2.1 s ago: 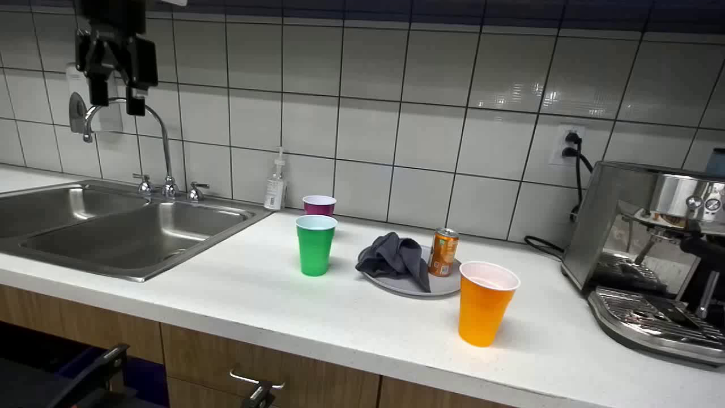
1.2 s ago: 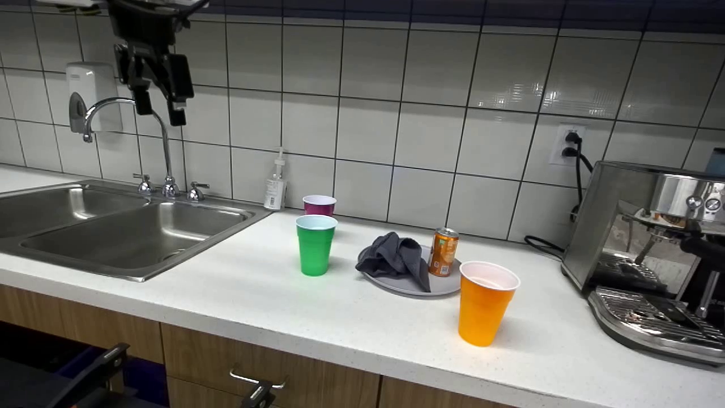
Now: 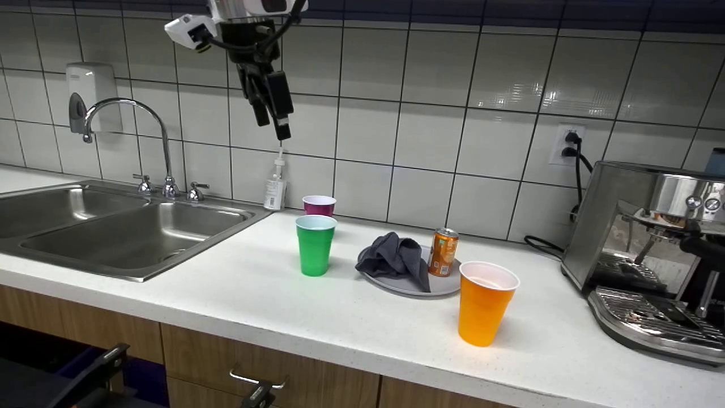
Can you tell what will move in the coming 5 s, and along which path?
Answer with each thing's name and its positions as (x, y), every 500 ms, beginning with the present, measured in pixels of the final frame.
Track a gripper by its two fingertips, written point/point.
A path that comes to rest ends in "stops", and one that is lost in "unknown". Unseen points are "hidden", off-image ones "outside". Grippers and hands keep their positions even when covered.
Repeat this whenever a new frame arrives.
gripper: (286, 137)/(264, 125) (313, 152)/(295, 139) (330, 175)/(314, 160) (353, 186)/(339, 172) (366, 200)/(354, 184) (375, 216)/(365, 200) (383, 230)/(373, 215) (388, 245)/(377, 229) (393, 254)/(381, 239) (396, 258)/(382, 244) (400, 260)/(385, 246)

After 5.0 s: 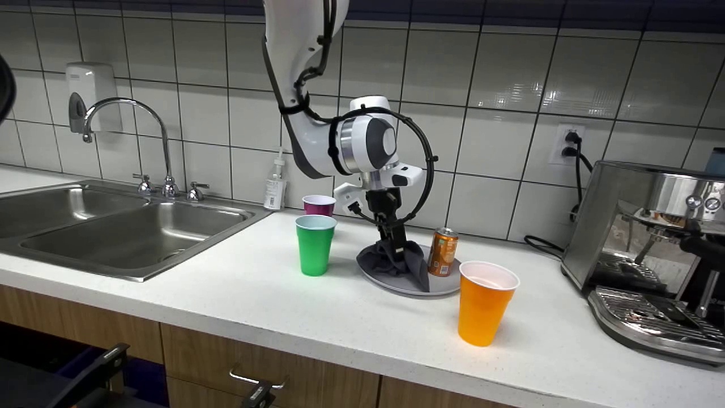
dark grey cloth: (395, 261) (395, 261) (395, 258) (395, 255) (394, 246) (392, 239) (383, 233) (374, 228) (365, 222) (354, 235) (342, 248)
gripper: (400, 260)/(385, 246) (398, 262)/(390, 255) (396, 258)/(394, 257) (393, 248)/(392, 246) (393, 233)/(391, 232) (388, 223)/(386, 221) (380, 218)/(379, 216) (373, 207)/(372, 206) (364, 201)/(363, 199) (350, 212)/(349, 211) (333, 230)/(332, 228)

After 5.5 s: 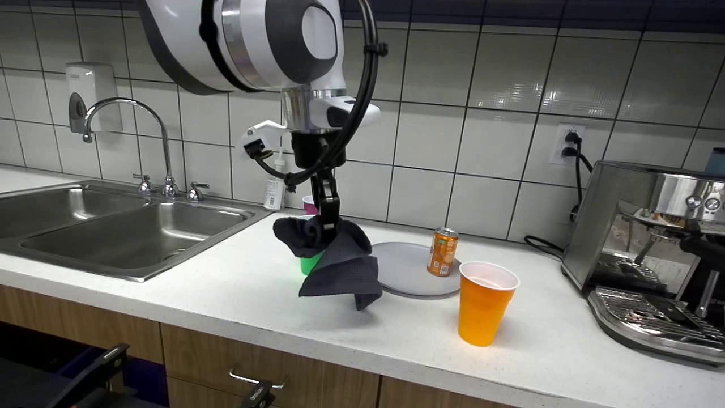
dark grey cloth: (332, 261) (333, 273) (334, 285) (337, 289) (338, 295) (340, 299) (342, 302) (343, 305) stops
gripper: (329, 240)/(328, 238) (329, 254)/(328, 252) (327, 266)/(326, 263) (330, 271)/(329, 269) (331, 277)/(329, 275) (335, 287)/(334, 285) (335, 291)/(334, 289) (343, 295)/(337, 280) (351, 286)/(342, 265) (350, 268)/(340, 249) (352, 254)/(342, 235)

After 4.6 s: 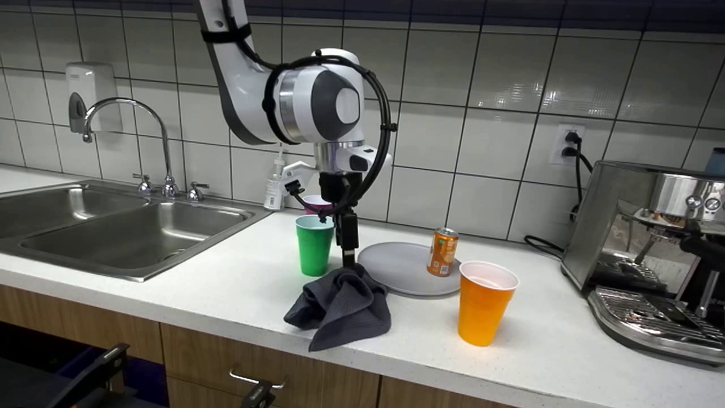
gripper: (350, 265)/(340, 246) (352, 251)/(343, 232) (348, 238)/(338, 220) (347, 229)/(337, 211) (358, 219)/(348, 202) (377, 217)/(365, 199) (399, 218)/(385, 201) (416, 225)/(402, 208) (431, 231)/(417, 215) (442, 239)/(428, 222) (445, 246)/(431, 228)

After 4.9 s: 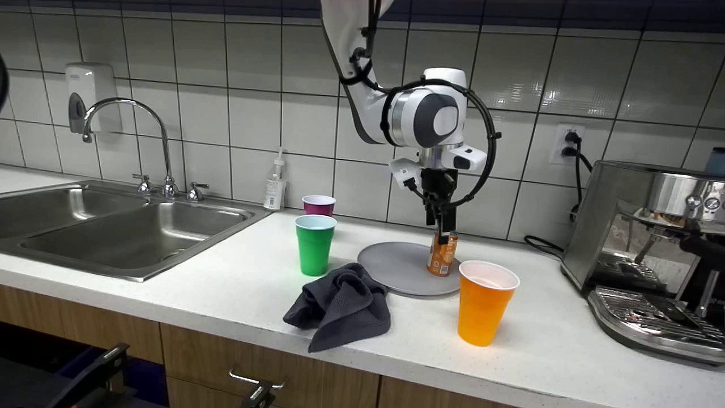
orange soda can: (443, 253) (443, 253) (443, 253) (443, 253) (443, 252) (450, 248) (464, 246) (482, 247) (497, 250) (502, 252) (507, 256)
gripper: (444, 244)/(430, 227) (449, 247)/(436, 230) (449, 249)/(438, 236) (449, 248)/(440, 237) (449, 248)/(440, 236) (453, 244)/(444, 232) (469, 243)/(459, 231) (488, 248)/(478, 235) (503, 252)/(493, 239) (509, 254)/(498, 240) (513, 258)/(503, 243)

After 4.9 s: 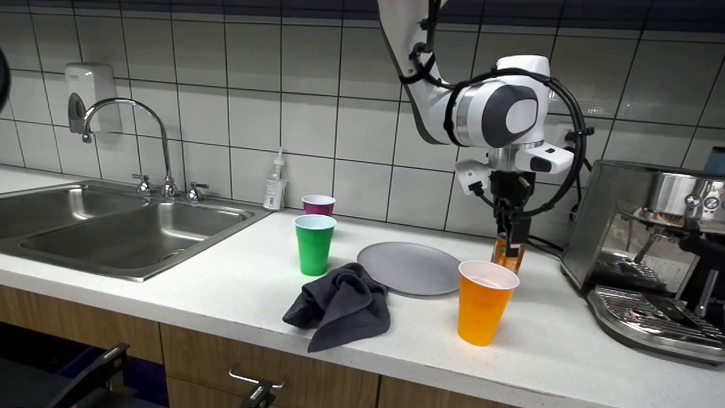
orange soda can: (507, 256) (507, 258) (507, 261) (506, 264) (505, 269) (503, 275) stops
gripper: (513, 258)/(503, 243) (513, 259)/(503, 245) (512, 262)/(502, 247) (512, 264)/(501, 250) (511, 268)/(501, 253) (514, 268)/(500, 247) (516, 264)/(501, 242) (516, 245)/(501, 224) (507, 236)/(489, 215) (496, 241)/(478, 219) (489, 256)/(470, 232)

